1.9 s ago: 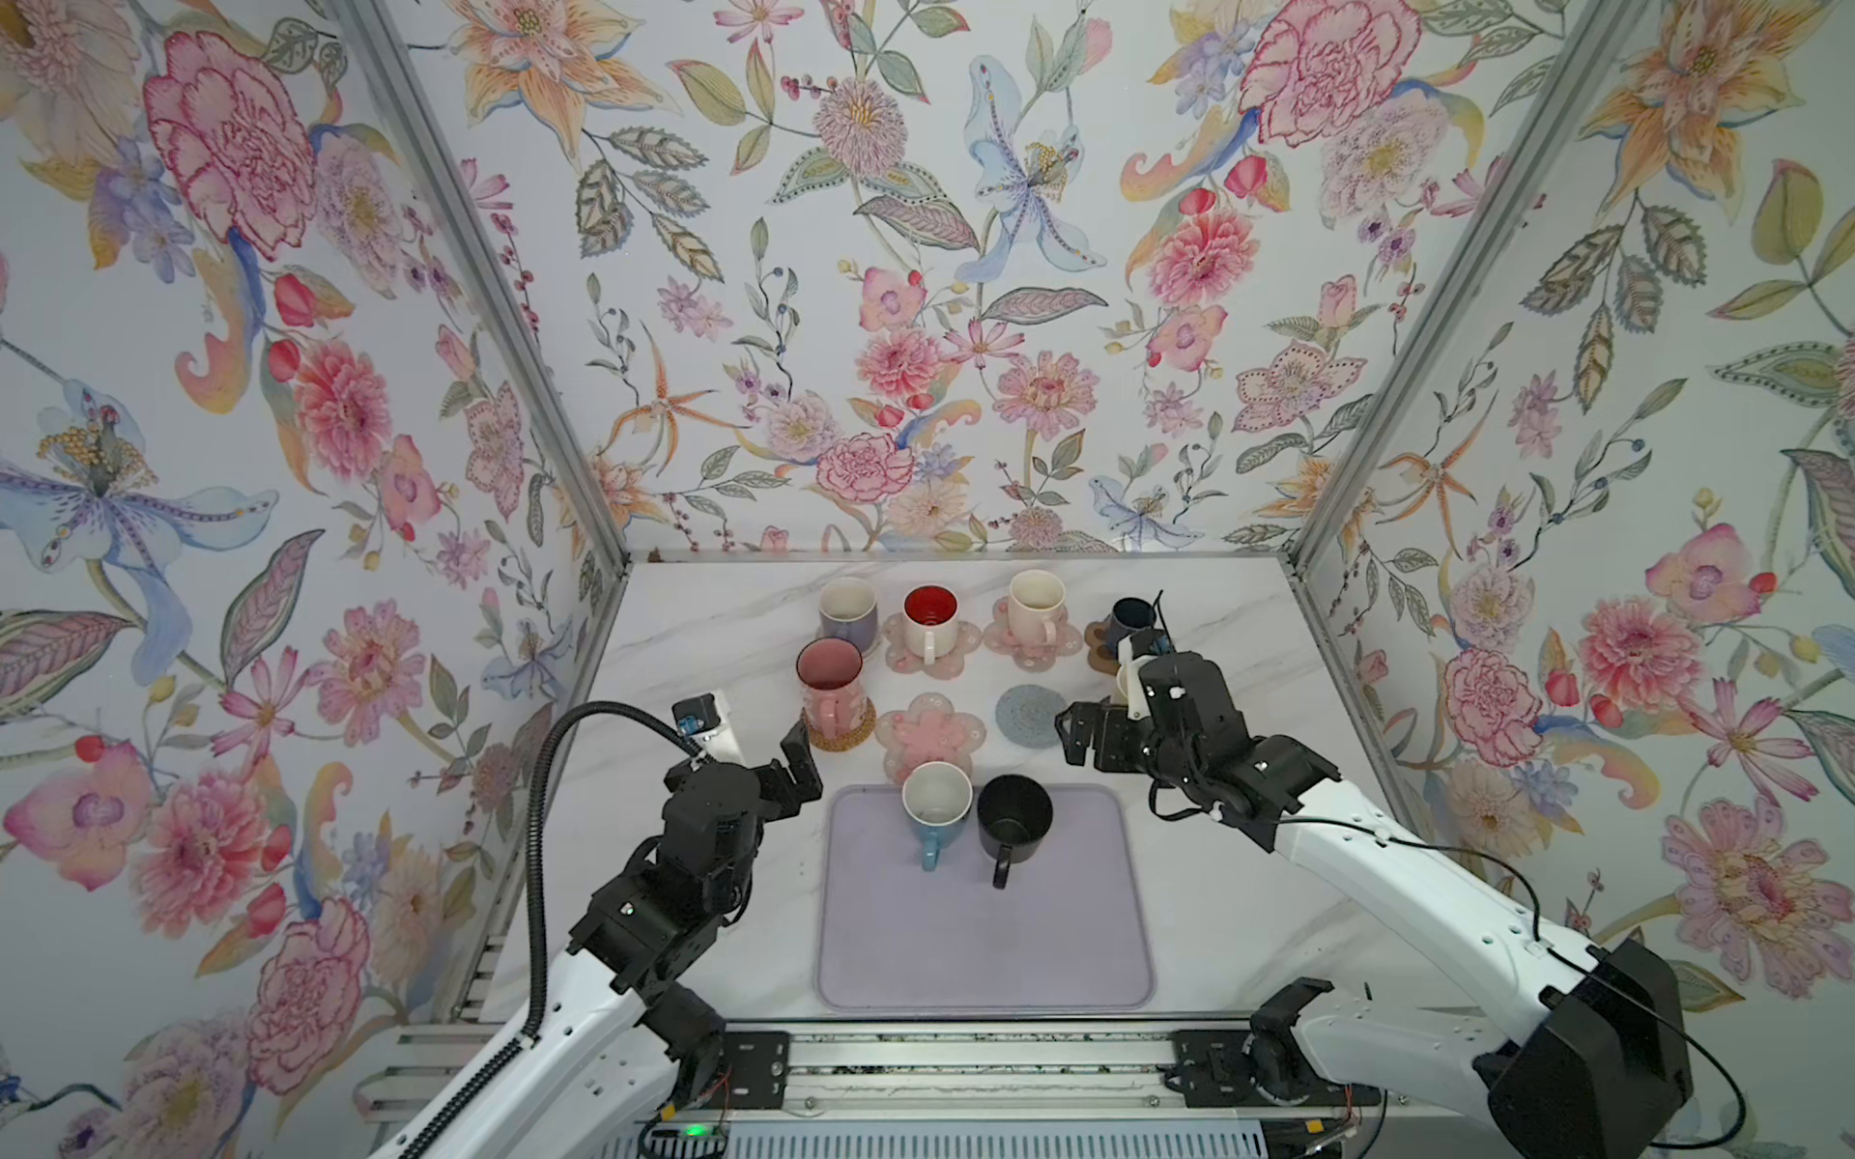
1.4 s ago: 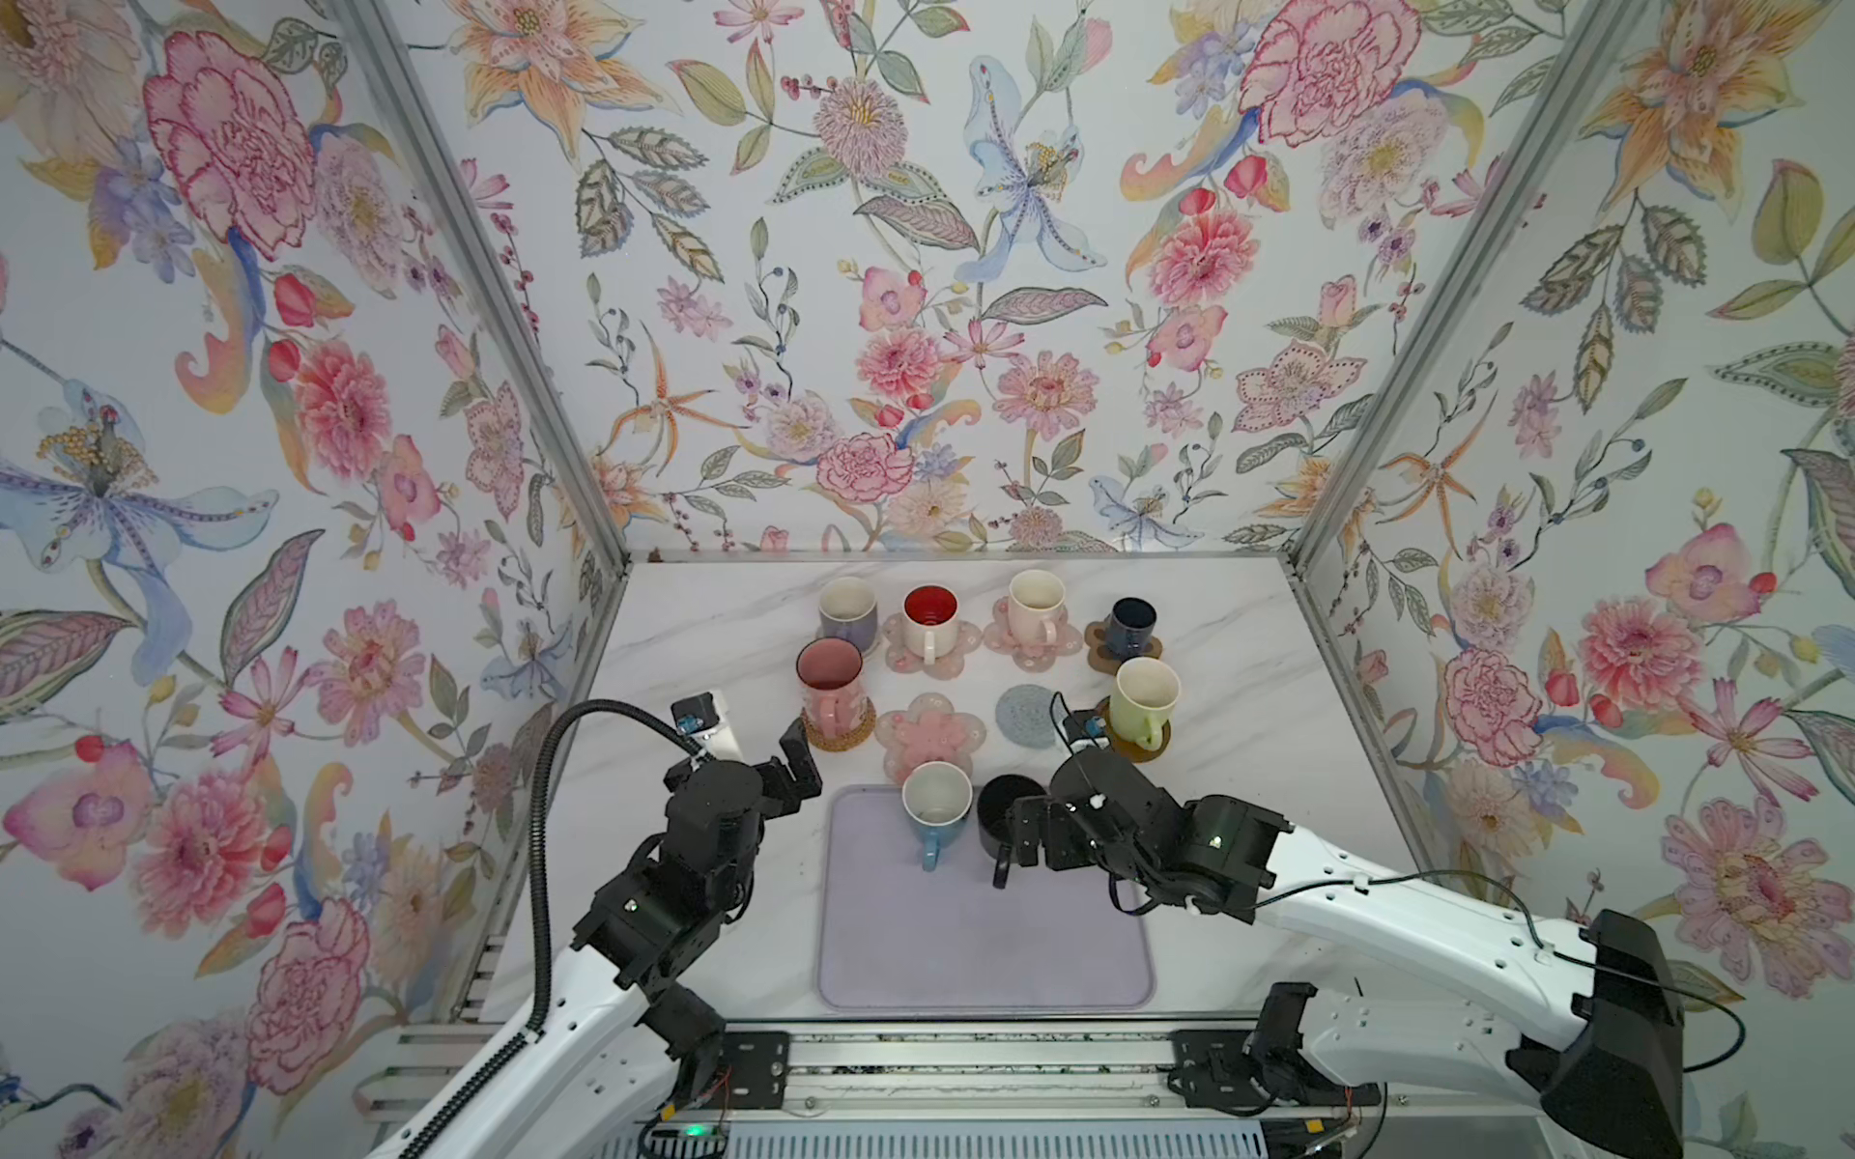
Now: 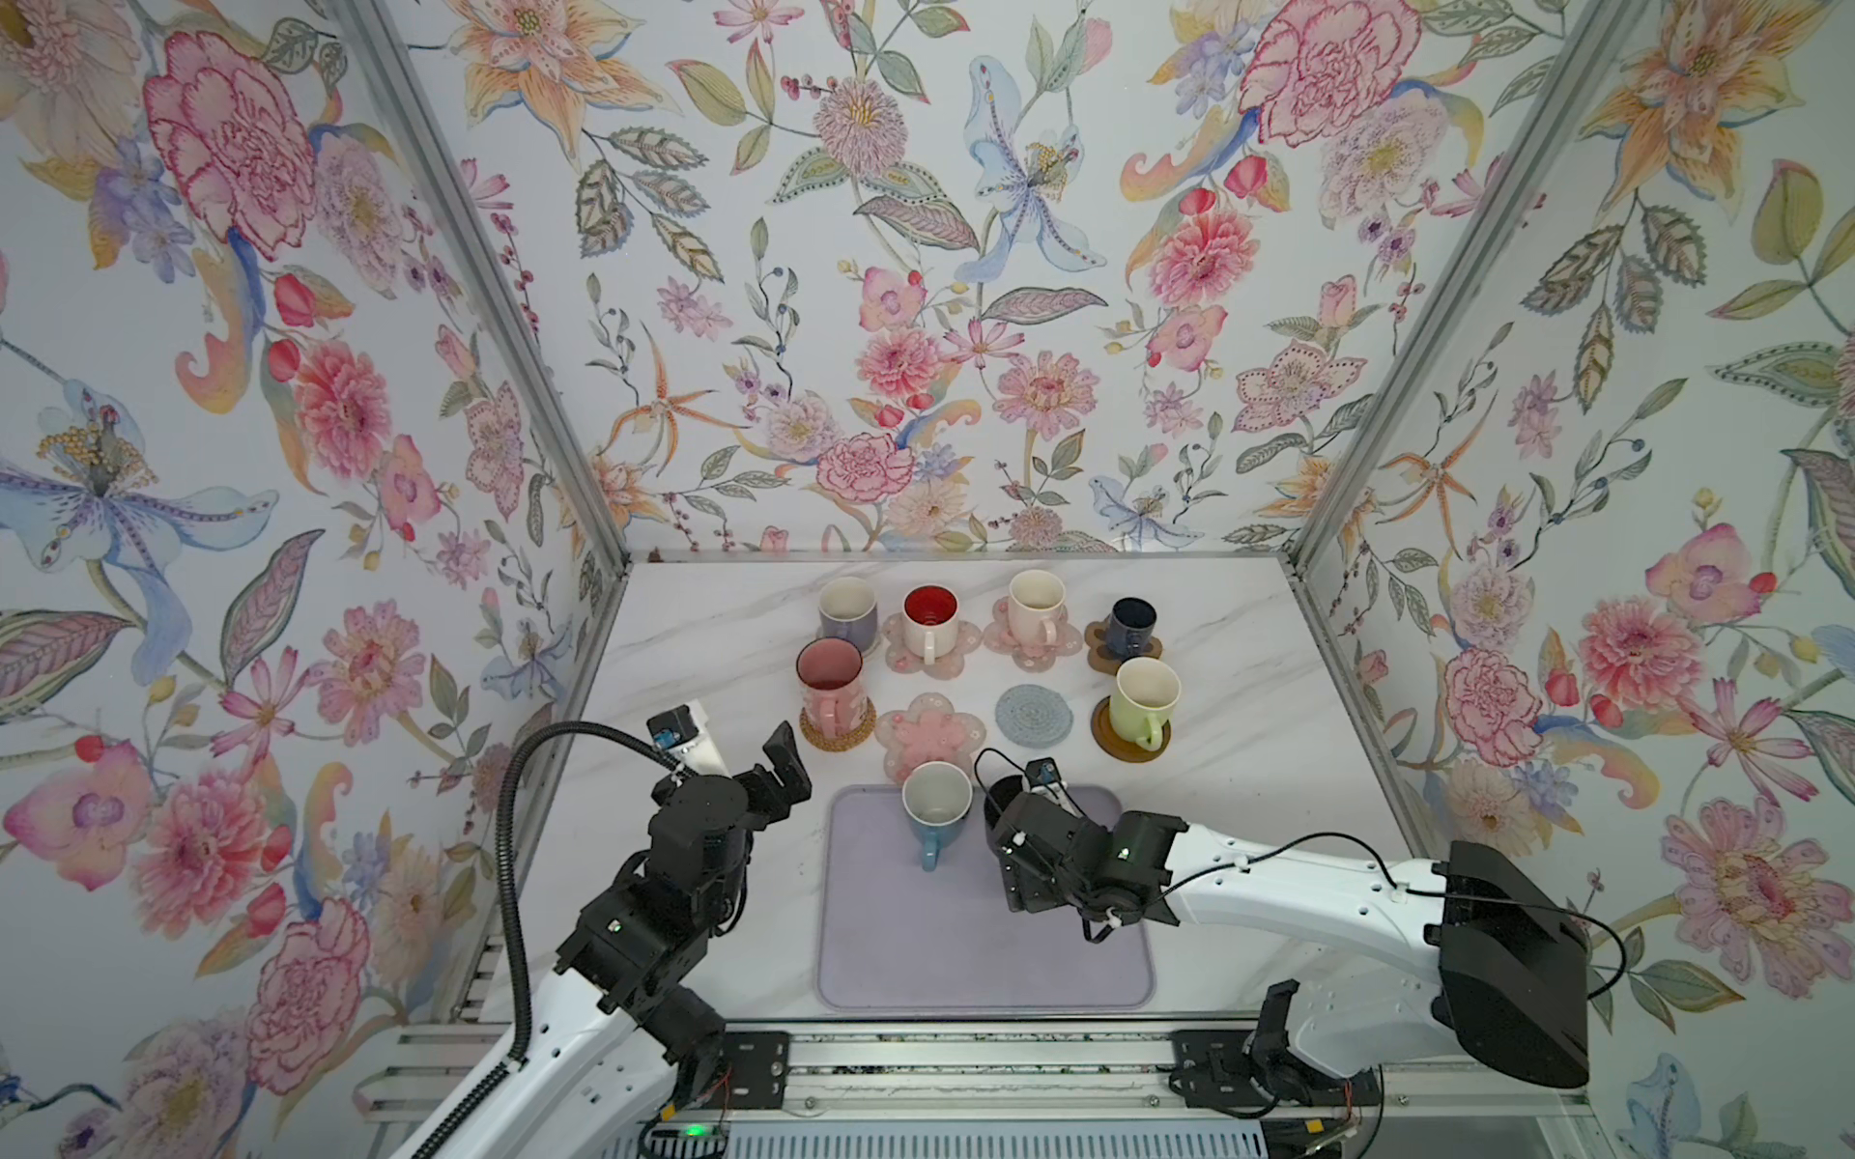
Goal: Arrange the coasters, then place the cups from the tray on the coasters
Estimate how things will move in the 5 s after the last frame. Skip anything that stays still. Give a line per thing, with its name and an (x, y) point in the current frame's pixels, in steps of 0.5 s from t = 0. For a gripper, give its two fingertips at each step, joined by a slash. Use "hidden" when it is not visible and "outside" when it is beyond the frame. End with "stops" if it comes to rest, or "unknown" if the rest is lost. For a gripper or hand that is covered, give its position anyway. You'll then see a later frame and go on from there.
black mug: (1012, 820) (1013, 816) (1026, 806) (1061, 759) (1057, 697) (1044, 679) stops
right gripper: (994, 855)/(1029, 837) (1007, 854)/(1024, 846) (1023, 846)/(1038, 837) (1058, 797)/(1075, 789) (1055, 734)/(1072, 728) (1044, 716)/(1061, 710) (1044, 717)/(1065, 711) (1034, 710)/(1071, 703) (1024, 703)/(1077, 695) (1041, 693)/(1103, 683) (1082, 681)/(1143, 671)

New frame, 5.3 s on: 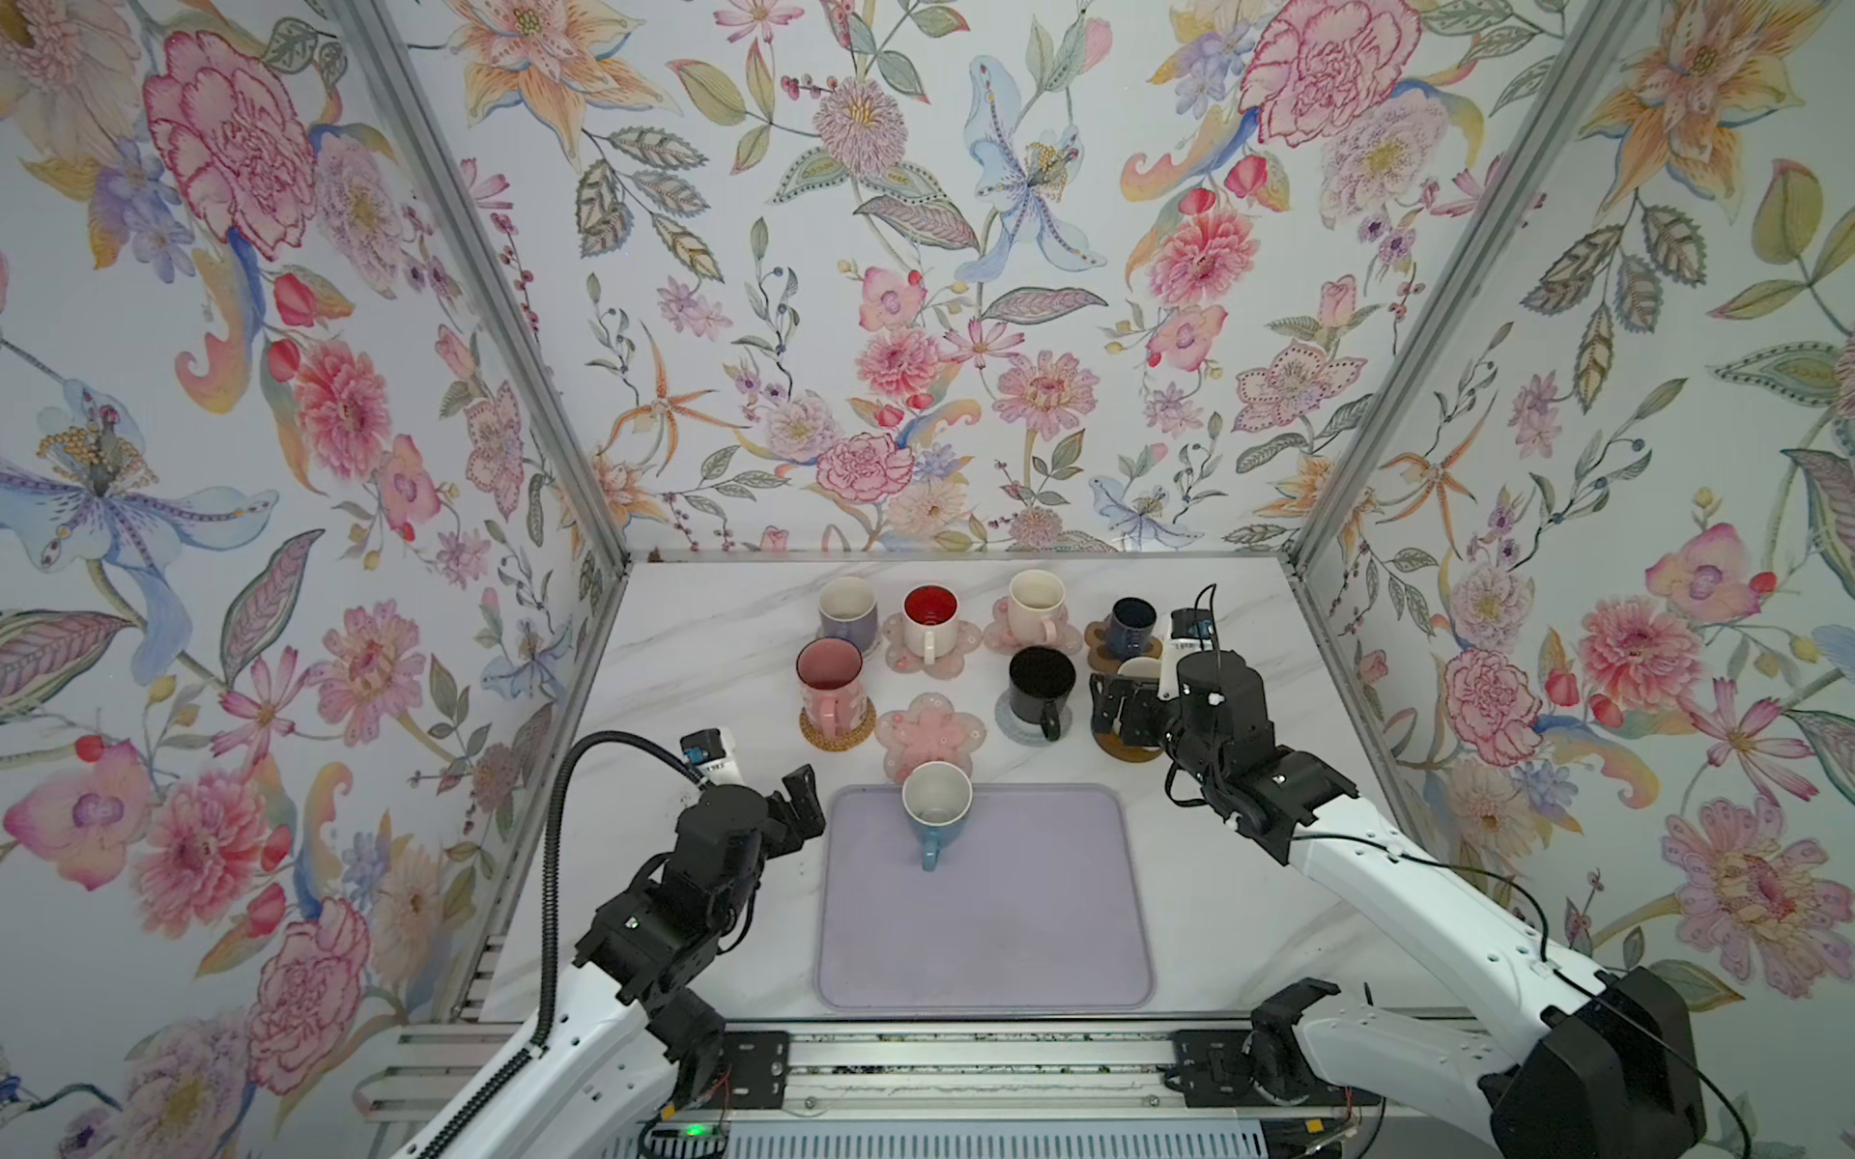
left gripper: (736, 774)/(809, 765) (846, 814)/(904, 817) (901, 843)/(948, 855) (919, 840)/(959, 849) (924, 838)/(945, 842) (920, 840)/(937, 843) (919, 802)/(936, 805) (919, 754)/(936, 757) stops

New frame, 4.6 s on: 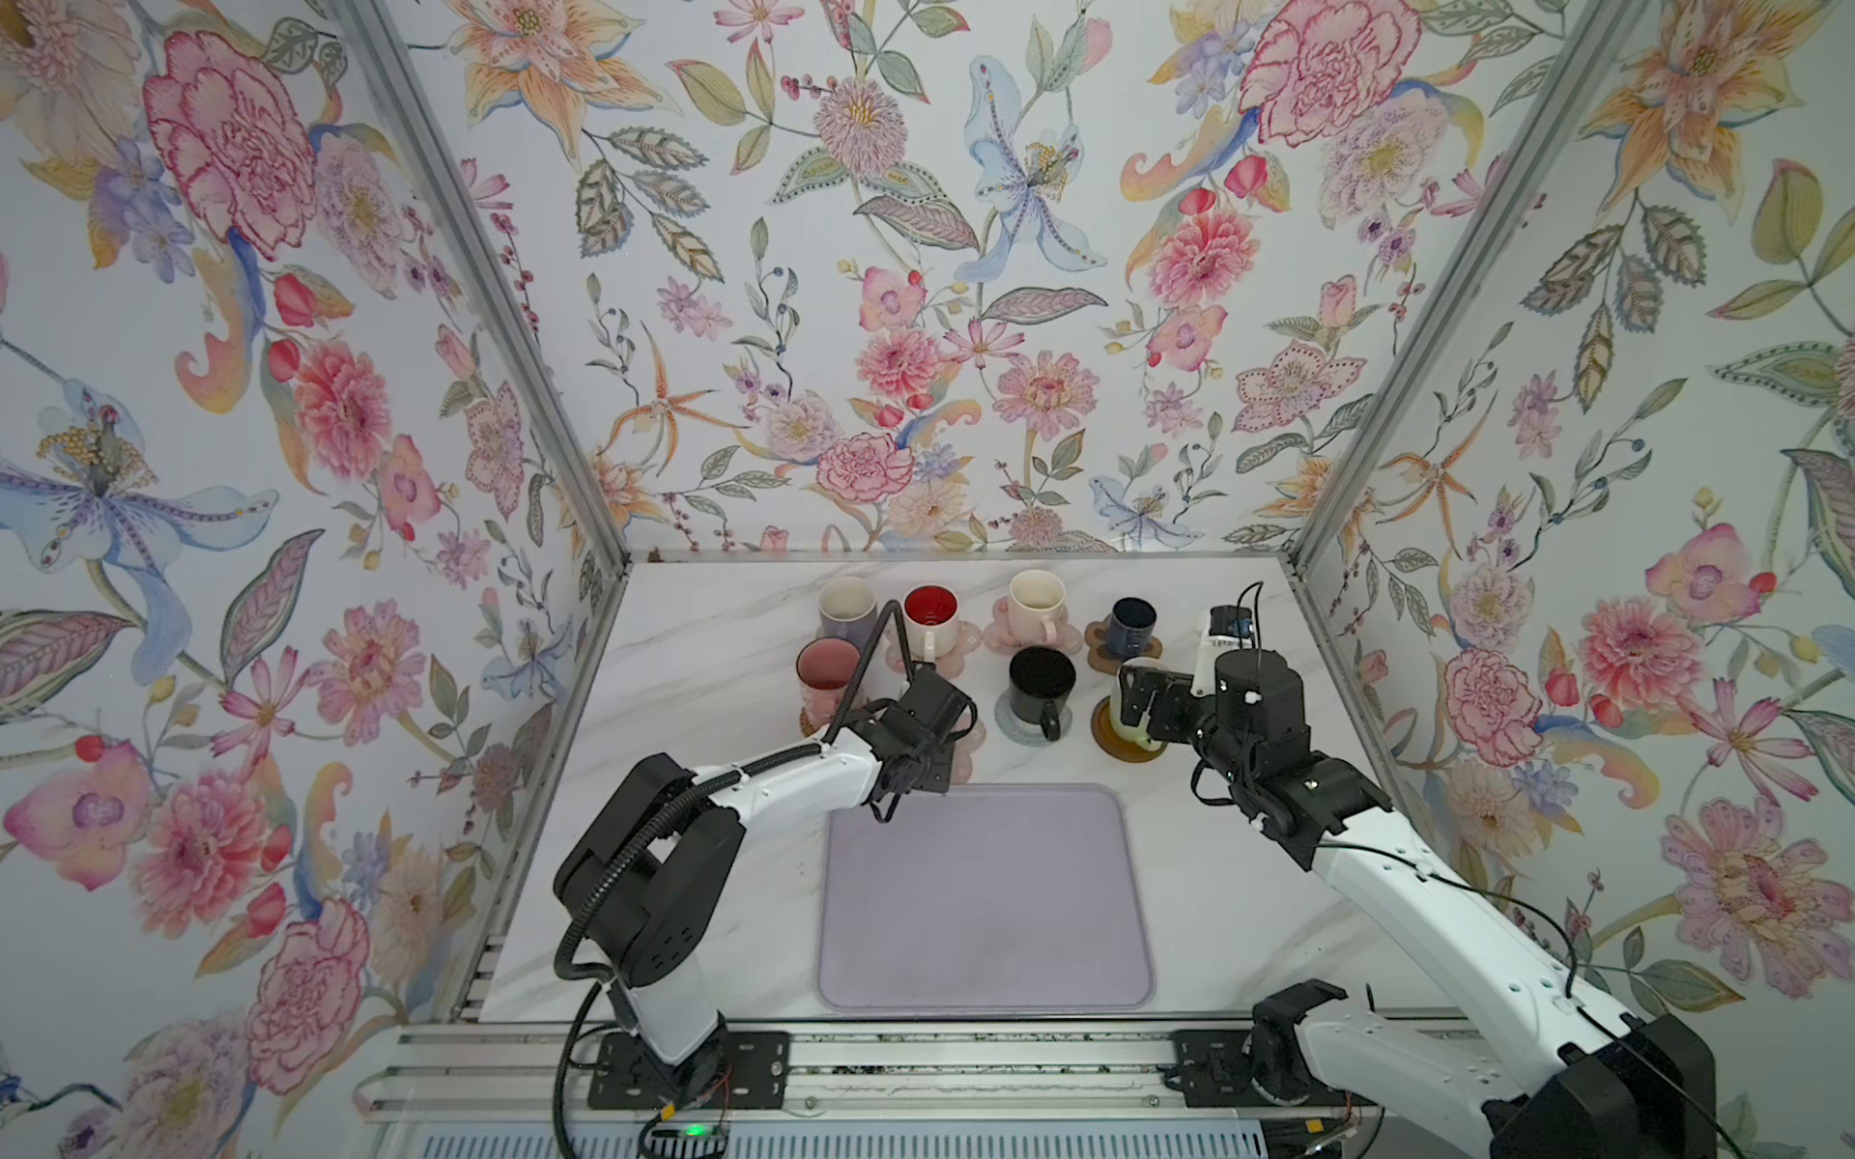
left gripper: (916, 742)/(933, 745) (916, 742)/(933, 745) (901, 733)/(968, 733) (896, 722)/(965, 722) (812, 732)/(879, 730) (769, 742)/(842, 730) (730, 751)/(809, 730) (684, 785)/(771, 752) (612, 797)/(692, 759) (614, 773)/(691, 742) (637, 743)/(711, 720)
right gripper: (1122, 672)/(1186, 666) (1122, 672)/(1186, 666) (1125, 672)/(1188, 666) (1141, 672)/(1205, 669) (1196, 748)/(1290, 761) (1215, 731)/(1303, 748) (1231, 706)/(1311, 726) stops

